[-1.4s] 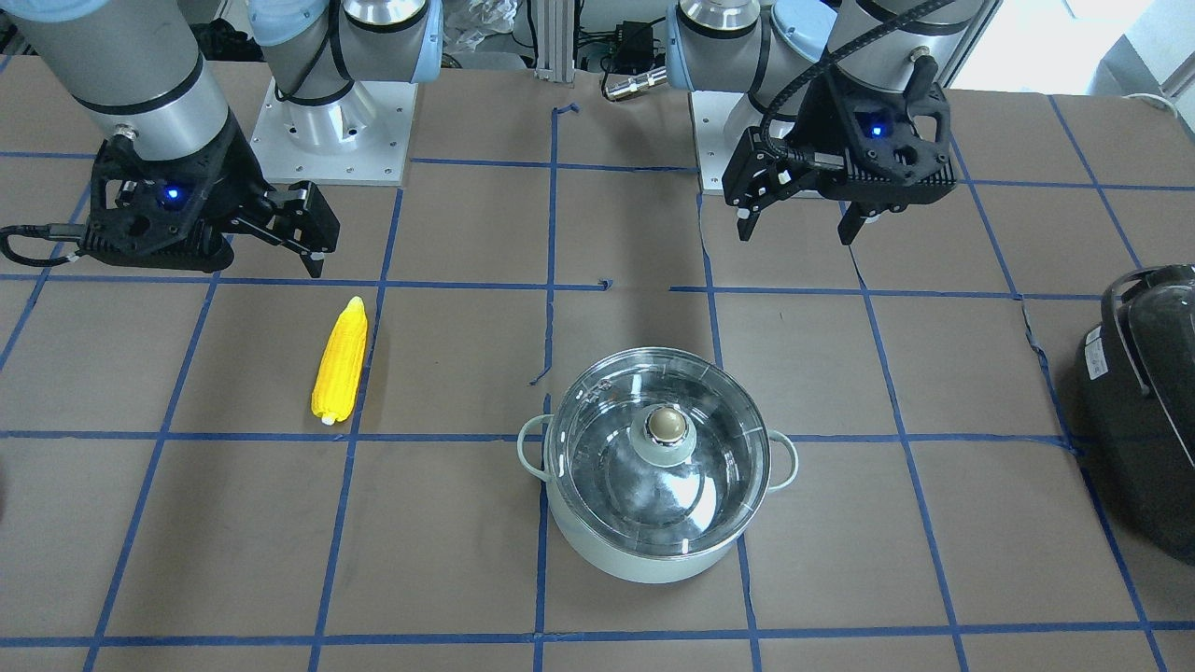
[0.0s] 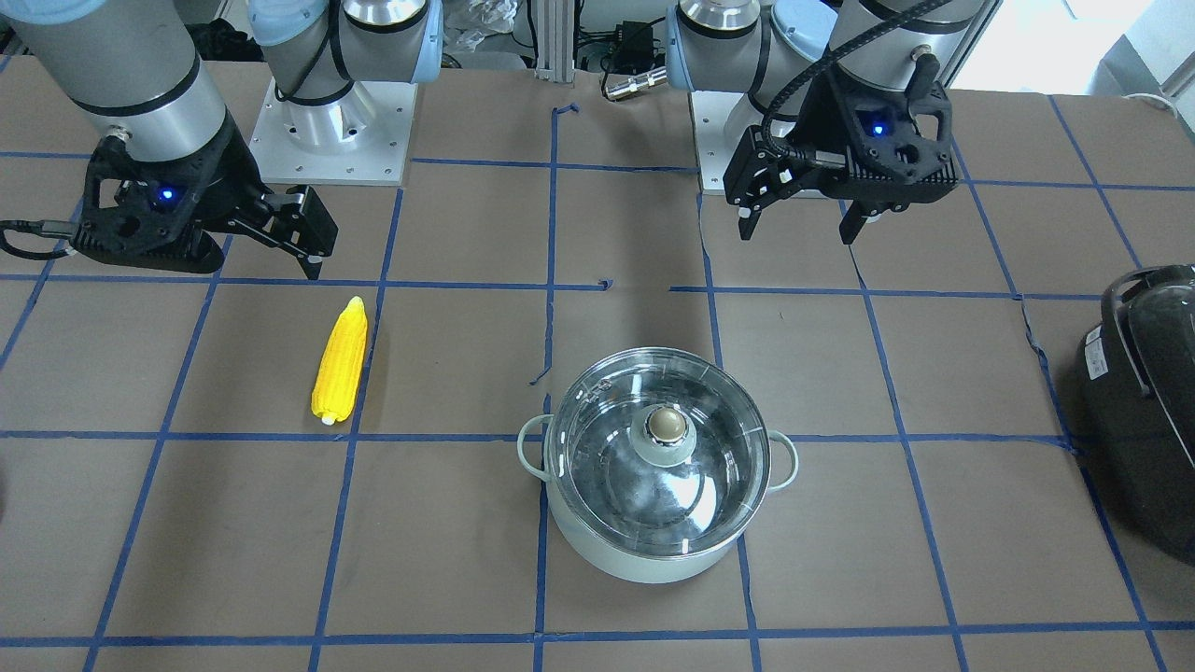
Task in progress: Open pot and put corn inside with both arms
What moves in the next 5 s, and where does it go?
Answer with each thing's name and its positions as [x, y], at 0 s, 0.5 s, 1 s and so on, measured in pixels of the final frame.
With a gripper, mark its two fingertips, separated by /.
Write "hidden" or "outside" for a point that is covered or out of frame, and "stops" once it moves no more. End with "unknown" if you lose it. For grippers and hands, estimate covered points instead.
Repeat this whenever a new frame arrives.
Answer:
robot's left gripper: [839, 239]/[747, 236] [840, 240]/[748, 236] [840, 240]/[748, 236] [840, 240]/[748, 237] [844, 250]/[752, 248] [833, 315]/[744, 314] [763, 409]/[675, 414] [727, 432]/[641, 437] [718, 427]/[634, 433] [706, 428]/[628, 434] [685, 432]/[638, 436]
robot's right gripper: [315, 273]/[219, 264] [312, 273]/[216, 265] [312, 273]/[215, 265] [311, 271]/[215, 264] [310, 270]/[214, 263] [312, 270]/[215, 270] [321, 297]/[232, 293] [350, 331]/[274, 323] [374, 349]/[307, 342] [380, 367]/[315, 360] [366, 373]/[330, 370]

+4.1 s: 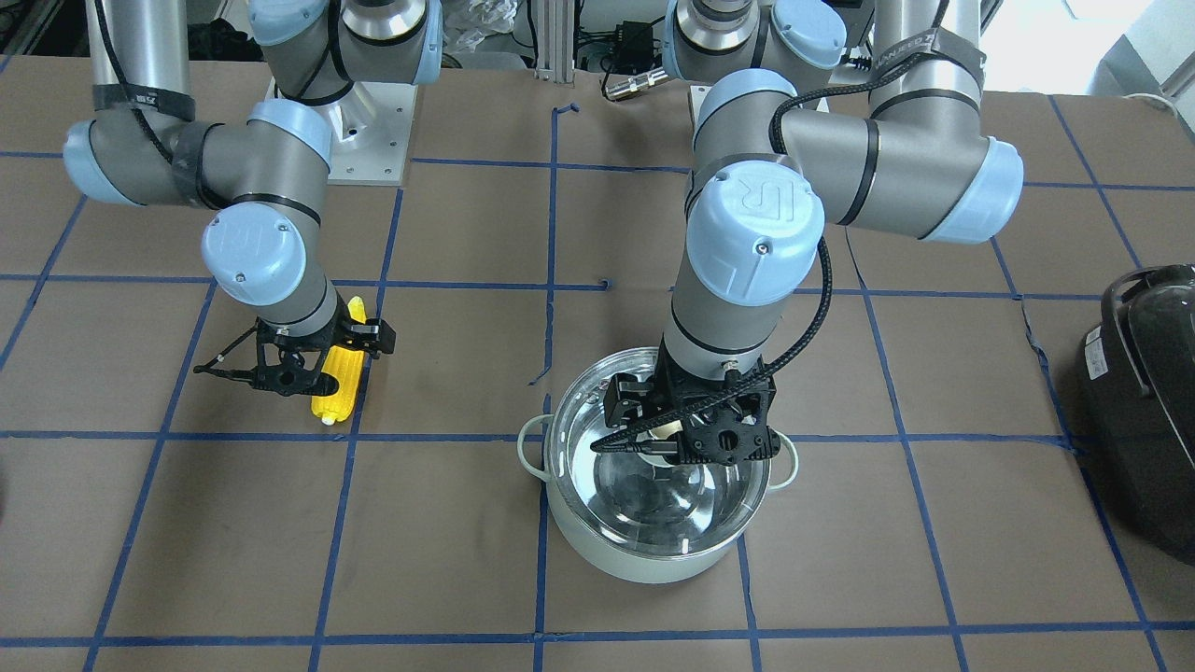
yellow corn cob: [340, 362] [341, 364] [343, 365] [340, 372] [367, 389] [459, 415] [551, 441] [615, 454] [639, 457] [640, 467] [640, 472]
glass pot lid: [659, 448] [659, 450] [659, 452] [694, 462] [769, 472] [840, 464] [912, 456] [933, 448] [914, 446] [906, 449] [902, 452]
robot's left gripper: [717, 427]/[634, 432] [704, 427]/[626, 433] [684, 433]/[639, 437] [713, 443]/[666, 445] [855, 463]/[807, 463] [976, 462]/[931, 459] [984, 447]/[944, 444] [953, 436]/[916, 434] [935, 436]/[900, 435] [934, 437]/[896, 436] [975, 441]/[905, 440]
robot's right gripper: [376, 351]/[310, 344] [379, 369]/[316, 363] [364, 373]/[332, 370] [361, 387]/[330, 382] [350, 396]/[323, 390] [406, 409]/[379, 403] [547, 442]/[517, 436] [645, 444]/[615, 441] [668, 447]/[616, 443] [682, 440]/[600, 437] [585, 416]/[495, 411]

